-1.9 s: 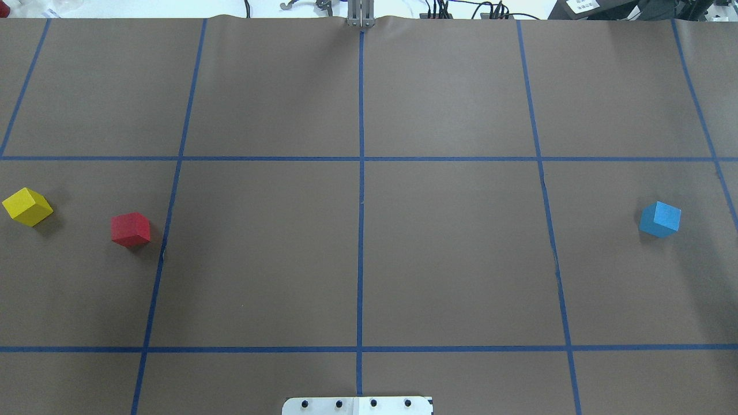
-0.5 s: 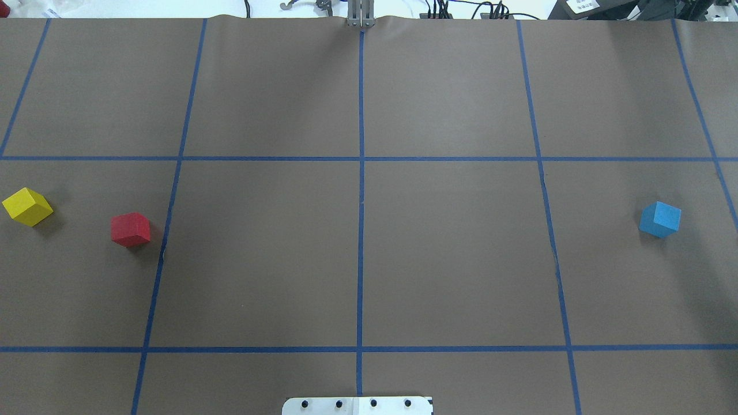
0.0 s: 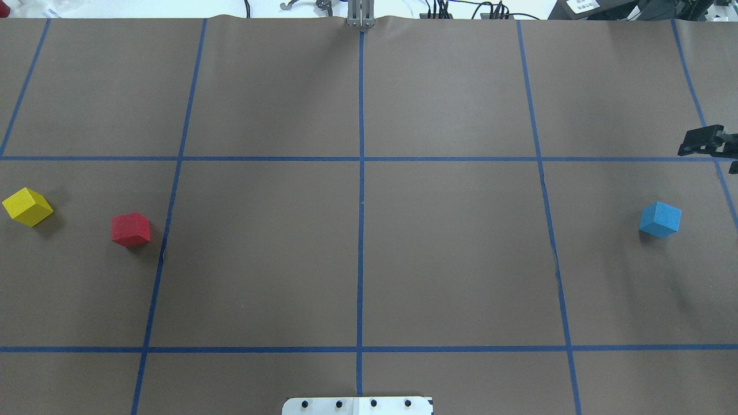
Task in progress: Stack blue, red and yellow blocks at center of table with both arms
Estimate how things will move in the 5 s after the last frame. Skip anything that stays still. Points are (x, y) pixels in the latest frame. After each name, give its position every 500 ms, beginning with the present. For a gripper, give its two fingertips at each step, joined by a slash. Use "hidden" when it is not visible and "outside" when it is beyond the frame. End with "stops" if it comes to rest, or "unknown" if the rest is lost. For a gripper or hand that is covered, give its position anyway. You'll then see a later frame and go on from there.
blue block: (661, 219) (661, 219) (661, 219) (659, 219) (653, 217) (620, 190) (513, 161) (415, 157) hidden hidden hidden
robot's right gripper: (681, 151)/(729, 168) (649, 190)/(693, 208) (645, 205)/(689, 220) (640, 206)/(682, 221) (641, 213)/(669, 222) (610, 192)/(635, 194) (499, 158)/(522, 155) (402, 156)/(425, 155) (356, 170)/(379, 168) (350, 178)/(373, 177) (344, 180)/(371, 180)

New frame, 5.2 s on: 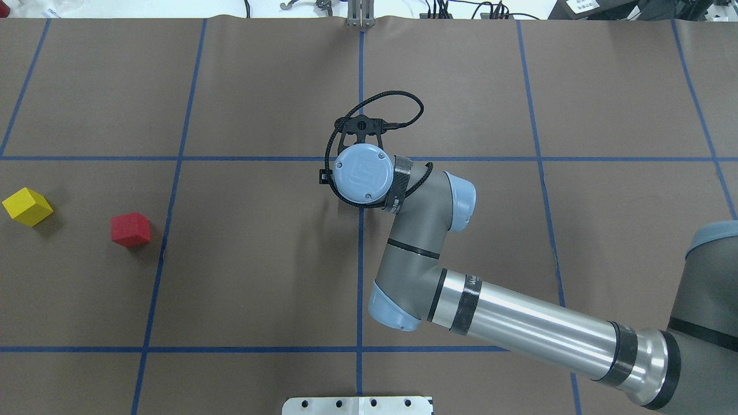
red block: (131, 229) (131, 229) (131, 229) (131, 229) (131, 229) (131, 229) (131, 229) (130, 228) (163, 216) (237, 193) (311, 170)
robot's left gripper: outside outside outside/(2, 109) (59, 183)/(104, 183) (92, 230)/(136, 230) (107, 228)/(150, 228) (109, 229)/(152, 229) (120, 229)/(148, 229) (139, 212)/(165, 215) (221, 168)/(250, 172) (311, 155)/(338, 158)
robot's right gripper: (338, 178)/(375, 179) (365, 124)/(408, 127) (495, 51)/(539, 50) (653, 52)/(693, 41) (737, 71)/outside outside outside outside outside outside outside

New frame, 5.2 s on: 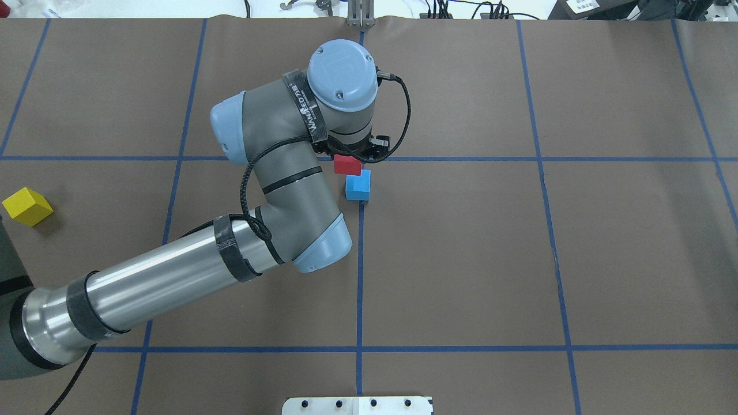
red block: (348, 158) (358, 165) (358, 168) (357, 170) stops
robot's left gripper: (338, 157)/(364, 160) (351, 165)/(376, 168) (349, 167)/(374, 171) (350, 170)/(375, 173) (351, 172)/(375, 176) (349, 173)/(379, 178) (333, 159)/(377, 165) (214, 134)/(255, 148) (41, 129)/(76, 153) outside/(16, 191) outside/(17, 202)

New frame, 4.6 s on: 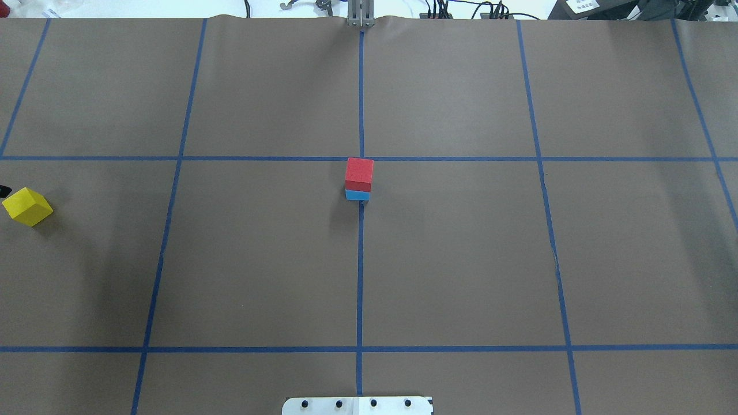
yellow block: (28, 206) (28, 206) (28, 206) (28, 206) (29, 206) (40, 201) (65, 172) (155, 125) (270, 133) (336, 147) (361, 155)
robot's left gripper: outside/(15, 194) outside/(18, 203) (11, 190)/(35, 215) (18, 196)/(41, 221) (34, 196)/(55, 221) (41, 204)/(55, 221) (71, 169)/(85, 182) (154, 115)/(175, 122) (311, 136)/(337, 138) (359, 150)/(385, 152) (353, 157)/(378, 160)

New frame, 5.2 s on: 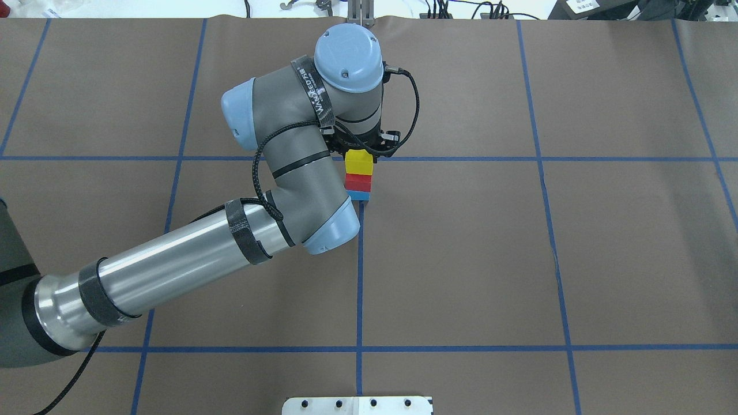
robot's left gripper: (352, 158)/(378, 160) (352, 158)/(377, 161) (352, 157)/(377, 162) (348, 158)/(375, 164) (342, 153)/(385, 162) (247, 108)/(292, 125) (20, 38)/(59, 62) outside outside outside outside

